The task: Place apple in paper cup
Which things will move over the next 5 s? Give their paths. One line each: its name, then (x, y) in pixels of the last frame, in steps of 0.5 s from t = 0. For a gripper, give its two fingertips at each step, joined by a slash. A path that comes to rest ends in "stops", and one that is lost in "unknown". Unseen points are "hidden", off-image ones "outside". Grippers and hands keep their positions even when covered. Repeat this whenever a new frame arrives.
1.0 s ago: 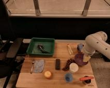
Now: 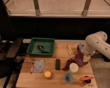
robot's right gripper: (85, 62)/(82, 52) (85, 62)/(82, 52) (85, 62)/(82, 52) (85, 62)/(82, 52) (77, 61)/(72, 52) (64, 63)/(59, 54) (63, 63)/(58, 54) (60, 64)/(54, 56) (57, 71)/(49, 64) (53, 76)/(45, 68) (53, 76)/(45, 68)

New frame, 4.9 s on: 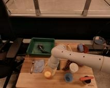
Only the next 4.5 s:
yellow-red apple: (48, 74) (48, 74) (48, 74) (48, 75) (53, 71) (61, 67) (70, 65) (75, 64) (74, 65) (74, 67)
robot's right gripper: (53, 76)/(45, 68) (52, 78)/(44, 70) (50, 80)/(43, 73) (48, 79)/(44, 76) (50, 74)/(49, 73) (60, 69)/(60, 68) (71, 67)/(70, 65) (76, 71)/(71, 61) (76, 72)/(70, 60) (76, 73)/(71, 60)

